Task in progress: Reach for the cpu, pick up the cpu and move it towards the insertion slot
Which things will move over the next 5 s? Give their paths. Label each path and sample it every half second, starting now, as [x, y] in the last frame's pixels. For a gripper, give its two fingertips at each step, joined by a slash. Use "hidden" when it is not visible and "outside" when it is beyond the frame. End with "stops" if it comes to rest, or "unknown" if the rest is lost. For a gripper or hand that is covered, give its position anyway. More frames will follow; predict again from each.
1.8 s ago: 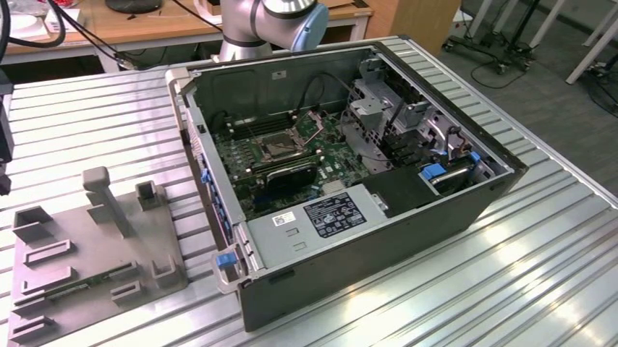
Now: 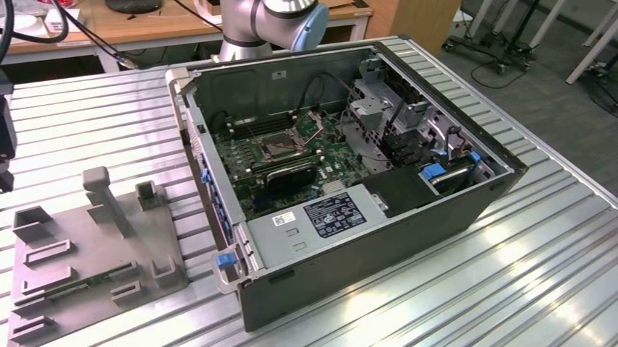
black two-finger gripper: [0, 205]/[10, 190] [0, 205]/[10, 189] [0, 204]/[11, 188] [0, 203]/[14, 187] [0, 202]/[18, 186] [0, 201]/[18, 186] [0, 201]/[18, 186] [0, 200]/[19, 185] [0, 198]/[19, 183] stops

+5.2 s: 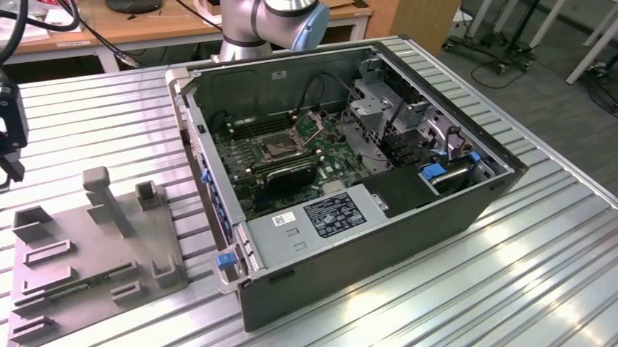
silver square CPU: [0, 181] [0, 181] [0, 180] [0, 179] [1, 178] [3, 176] [4, 174] [6, 173] [14, 170] [23, 168] [30, 167]
black two-finger gripper: [0, 195]/[20, 179] [0, 195]/[21, 179] [0, 194]/[22, 179] [0, 194]/[22, 178] [0, 192]/[27, 177] [0, 190]/[32, 175] [0, 188]/[37, 173] [0, 186]/[42, 172] [0, 184]/[51, 170] [1, 182]/[59, 168] [4, 180]/[66, 167]

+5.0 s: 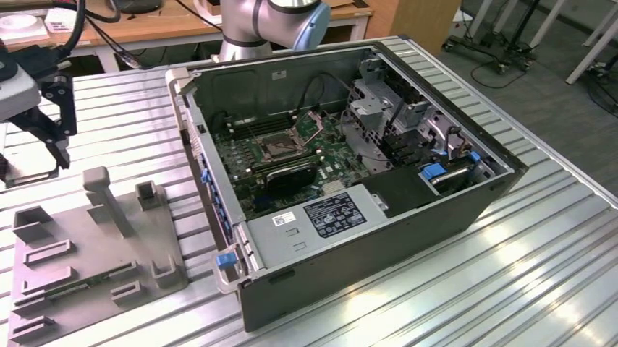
silver square CPU: [30, 167] [37, 166] [41, 165] [44, 164] [47, 164] [49, 163] [50, 163] [50, 163] [50, 162] [53, 161] [56, 160]
black two-finger gripper: [4, 180]/[66, 167] [10, 179]/[72, 166] [15, 178]/[76, 165] [18, 178]/[79, 164] [22, 177]/[82, 164] [24, 176]/[84, 163] [25, 176]/[85, 162] [25, 176]/[85, 162] [26, 175]/[85, 161] [29, 174]/[88, 160] [32, 173]/[91, 160]

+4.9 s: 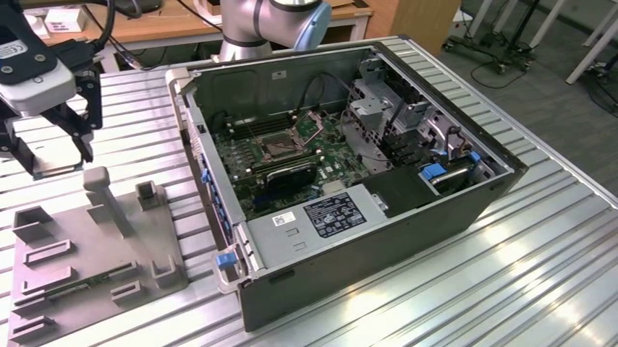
silver square CPU: [56, 160] [58, 159] [61, 158] [63, 158] [65, 157] [66, 156] [67, 155] [70, 154] [74, 153] [78, 152] [84, 150]
black two-finger gripper: [32, 173]/[91, 160] [34, 173]/[93, 159] [37, 172]/[95, 158] [39, 171]/[96, 158] [41, 170]/[98, 157] [41, 169]/[99, 156] [42, 169]/[99, 155] [46, 168]/[103, 155] [50, 166]/[106, 154] [54, 165]/[109, 153] [60, 164]/[115, 151]

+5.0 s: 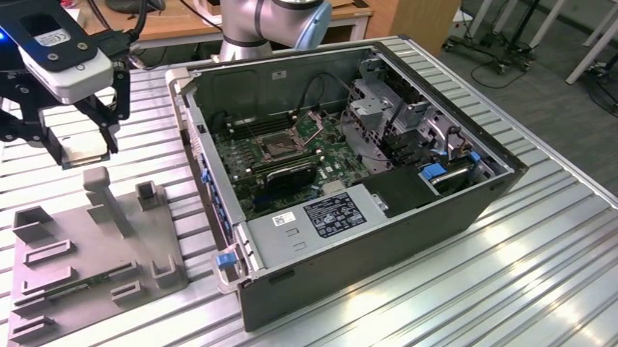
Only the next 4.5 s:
silver square CPU: [84, 150] [85, 150] [91, 148] [99, 147] [101, 145] [102, 144] [104, 142] [115, 139] [124, 137] [131, 136]
black two-finger gripper: [60, 164]/[115, 151] [62, 163]/[116, 151] [68, 162]/[121, 150] [76, 160]/[128, 148] [78, 159]/[130, 147] [79, 158]/[131, 146] [81, 156]/[132, 144] [92, 153]/[143, 141] [102, 151]/[151, 139] [109, 149]/[157, 138]

